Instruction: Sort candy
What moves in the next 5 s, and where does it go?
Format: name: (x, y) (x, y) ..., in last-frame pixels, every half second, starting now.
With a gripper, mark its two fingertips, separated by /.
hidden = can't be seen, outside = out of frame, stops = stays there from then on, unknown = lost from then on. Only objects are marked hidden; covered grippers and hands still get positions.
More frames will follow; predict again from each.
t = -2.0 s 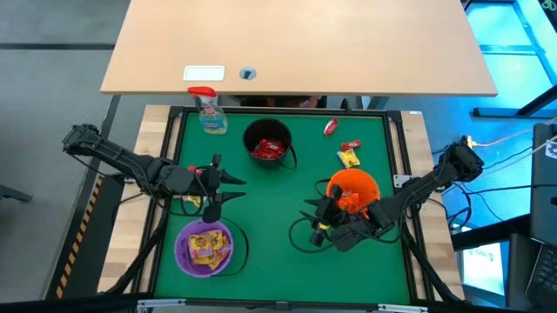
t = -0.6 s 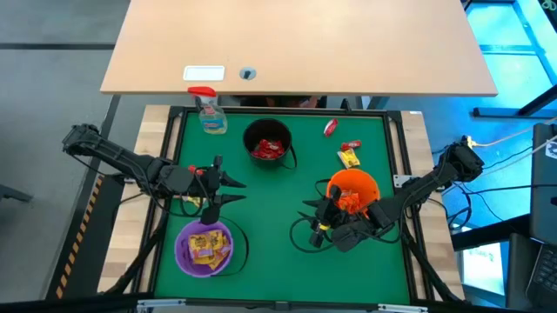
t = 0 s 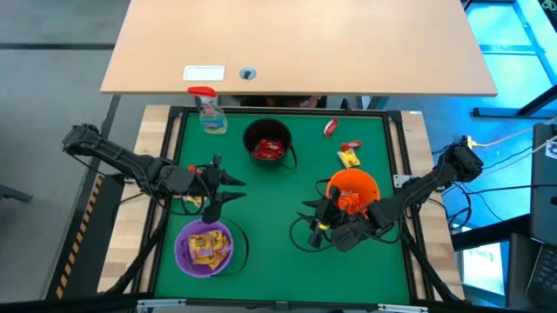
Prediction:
robot's left gripper: (246, 186)/(246, 194) (245, 189)/(244, 197) (236, 174)/(238, 180) (221, 162)/(224, 167) (220, 156)/(224, 160) (221, 163)/(225, 168) (215, 166)/(219, 170) (217, 167)/(221, 171) (226, 169)/(229, 174) (233, 175)/(235, 180) (208, 175)/(212, 179)

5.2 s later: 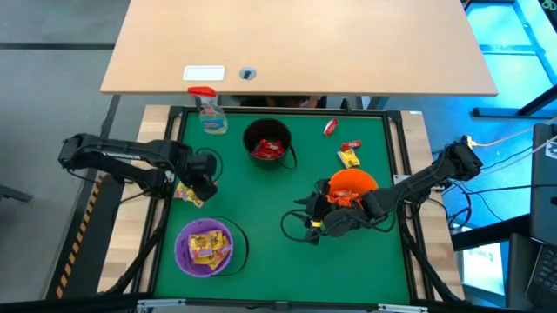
yellow candy packet: (198, 196) (198, 197) (195, 197) (194, 198) (193, 199) (195, 196) (199, 191) (198, 222) (196, 242) (196, 256) (201, 257)
robot's left gripper: (201, 185)/(205, 190) (199, 191)/(204, 195) (195, 184)/(200, 188) (195, 188)/(200, 192) (192, 195)/(196, 199) (196, 197)/(196, 198) (207, 177)/(207, 177) (205, 207)/(205, 207) (203, 244)/(203, 244) (207, 248)/(207, 248) (210, 248)/(210, 248)

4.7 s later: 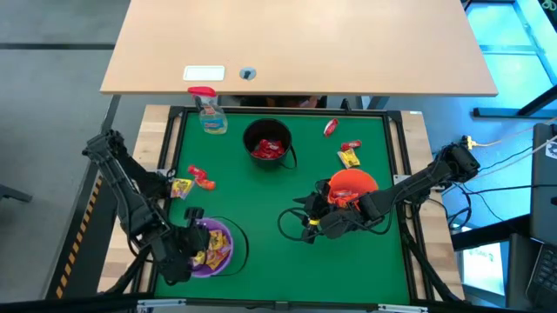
yellow candy packet: (197, 256) (205, 257) (205, 257) (206, 257) (208, 252) (210, 243) (214, 239) stops
robot's left gripper: (207, 248)/(207, 248) (212, 250)/(212, 250) (215, 251)/(215, 251) (216, 250)/(216, 250) (213, 243)/(213, 243) (215, 237)/(215, 237) (210, 237)/(209, 242) (200, 202)/(199, 210) (192, 176)/(195, 183) (189, 174)/(192, 180) (187, 178)/(190, 184)

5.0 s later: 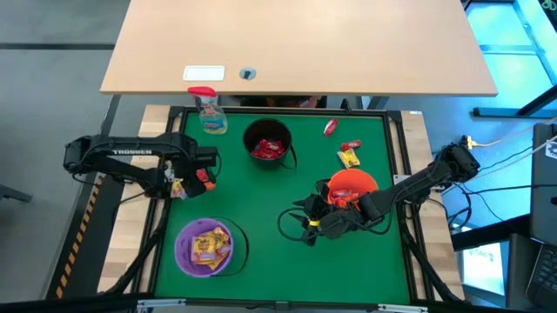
robot's left gripper: (187, 178)/(190, 184) (185, 179)/(188, 186) (177, 178)/(179, 189) (186, 184)/(190, 193) (176, 182)/(180, 192) (175, 183)/(177, 194) (178, 182)/(184, 192) (175, 189)/(178, 200) (177, 188)/(178, 199) (184, 187)/(185, 198) (182, 188)/(182, 197)

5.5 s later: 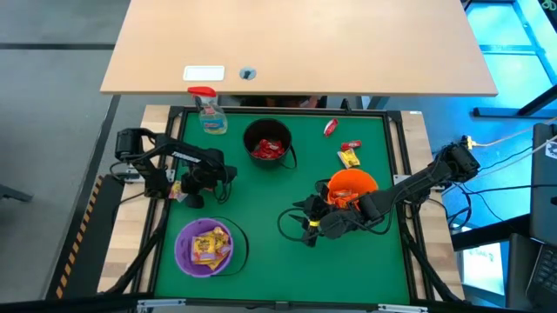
yellow candy packet: (179, 190) (179, 192) (179, 192) (179, 193) (178, 192) (179, 186) hidden (196, 229) (205, 251) (207, 260) (207, 263)
robot's left gripper: (182, 192)/(182, 192) (185, 190)/(185, 190) (180, 187)/(181, 196) (181, 186)/(182, 199) (180, 190)/(181, 201) (181, 191)/(181, 192) (193, 182)/(193, 182) (199, 220)/(199, 220) (200, 253)/(199, 255) (206, 235)/(202, 248) (228, 211)/(225, 224)

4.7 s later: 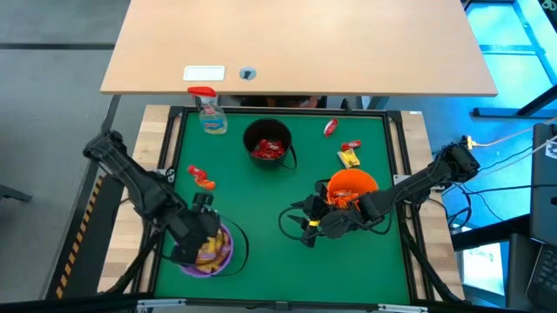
robot's left gripper: (212, 229)/(208, 241) (232, 207)/(229, 219) (232, 177)/(232, 188) (235, 173)/(235, 183) (236, 171)/(236, 181) (235, 169)/(235, 179) (231, 163)/(232, 174) (226, 159)/(227, 169) (228, 151)/(229, 161) stops
robot's right gripper: (288, 215)/(291, 205) (288, 215)/(291, 205) (288, 215)/(291, 205) (288, 214)/(291, 204) (288, 214)/(291, 204) (288, 213)/(291, 203) (288, 213)/(291, 203) (294, 203)/(298, 193) (319, 164)/(324, 156) (332, 143)/(339, 134) (328, 129)/(340, 120)

